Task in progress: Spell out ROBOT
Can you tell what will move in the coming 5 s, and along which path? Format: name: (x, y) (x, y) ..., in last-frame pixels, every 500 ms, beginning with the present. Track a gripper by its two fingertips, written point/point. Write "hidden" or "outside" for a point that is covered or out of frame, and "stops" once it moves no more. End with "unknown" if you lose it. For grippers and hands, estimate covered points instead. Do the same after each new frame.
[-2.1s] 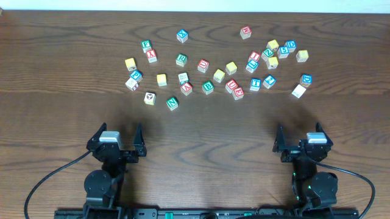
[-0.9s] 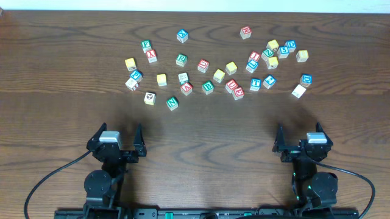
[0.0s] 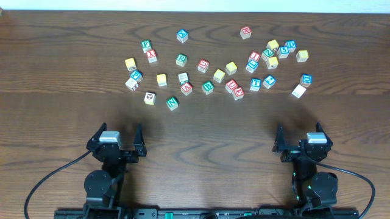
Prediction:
robot's left gripper: (106, 125)/(139, 125) (106, 125)/(139, 125) (106, 124)/(138, 125) (92, 100)/(130, 100) (108, 66)/(143, 69) (137, 73)/(165, 79) (145, 72)/(175, 79) (162, 50)/(188, 60) (166, 43)/(191, 53) (168, 44)/(192, 54) (169, 53)/(192, 62)

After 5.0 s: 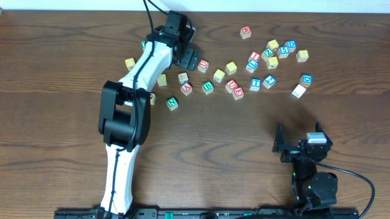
robot's left gripper: (169, 53)/(192, 62) (170, 49)/(193, 59) (171, 53)/(193, 62) (171, 53)/(193, 62) (171, 54)/(194, 63) (171, 57)/(193, 66) (171, 54)/(194, 64) (174, 55)/(193, 63) (176, 55)/(191, 62) (176, 56)/(192, 63) (181, 58)/(187, 61)

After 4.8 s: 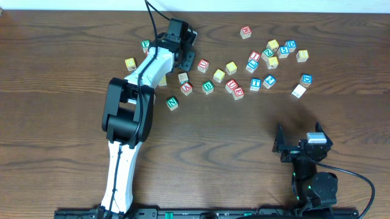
robot's left gripper: (179, 58)/(188, 61) (181, 58)/(187, 61) (181, 46)/(187, 49) (167, 37)/(175, 40) (143, 78)/(153, 81) (161, 120)/(168, 120) (172, 133)/(179, 134) (169, 127)/(176, 128) stops

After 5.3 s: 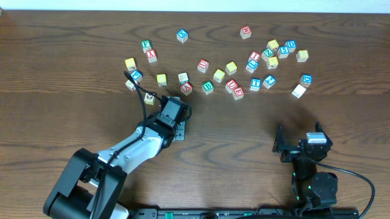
robot's left gripper: (168, 125)/(175, 126) (167, 125)/(176, 126) (165, 125)/(178, 126) (161, 114)/(179, 116) (148, 114)/(174, 118) (151, 95)/(181, 100) (143, 66)/(173, 66) (146, 79)/(172, 78) (150, 85)/(175, 83) (152, 80)/(176, 78) (152, 80)/(176, 79)

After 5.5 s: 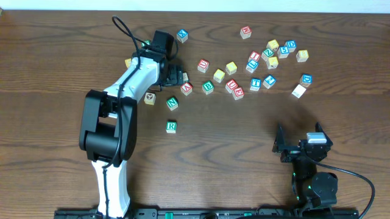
robot's left gripper: (152, 81)/(176, 80) (154, 81)/(176, 81) (159, 81)/(170, 81) (161, 81)/(168, 81) (158, 67)/(166, 66) (148, 79)/(157, 79) (182, 118)/(190, 121) (191, 125)/(199, 126) (192, 127)/(199, 128) (187, 125)/(194, 127) (181, 130)/(188, 131)

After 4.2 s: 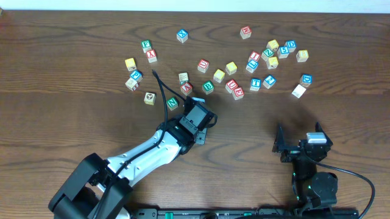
robot's left gripper: (189, 125)/(197, 127) (182, 129)/(189, 130) (180, 131)/(187, 131) (179, 132)/(186, 133) (179, 132)/(187, 132) (180, 132)/(187, 132) (180, 131)/(188, 132) (178, 132)/(189, 133) (178, 131)/(192, 132) (179, 128)/(194, 130) (183, 125)/(191, 126)

